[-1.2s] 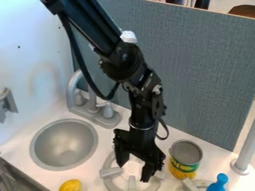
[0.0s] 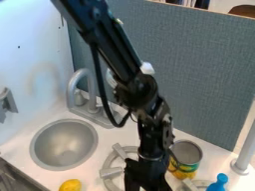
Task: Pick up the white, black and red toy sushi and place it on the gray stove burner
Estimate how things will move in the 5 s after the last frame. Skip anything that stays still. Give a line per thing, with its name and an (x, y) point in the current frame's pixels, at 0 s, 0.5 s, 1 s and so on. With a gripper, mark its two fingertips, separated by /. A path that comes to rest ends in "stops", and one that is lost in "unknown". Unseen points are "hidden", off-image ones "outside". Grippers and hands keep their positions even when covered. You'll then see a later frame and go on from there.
black robot gripper: (132, 190)/(157, 190) (135, 190)/(158, 190) (137, 190)/(159, 190) (130, 182)/(148, 187) (124, 173)/(137, 182) (120, 168)/(133, 179) (119, 166)/(132, 176) (118, 165)/(133, 174) (116, 165)/(139, 176) (123, 153)/(145, 164) (151, 141)/(174, 154)

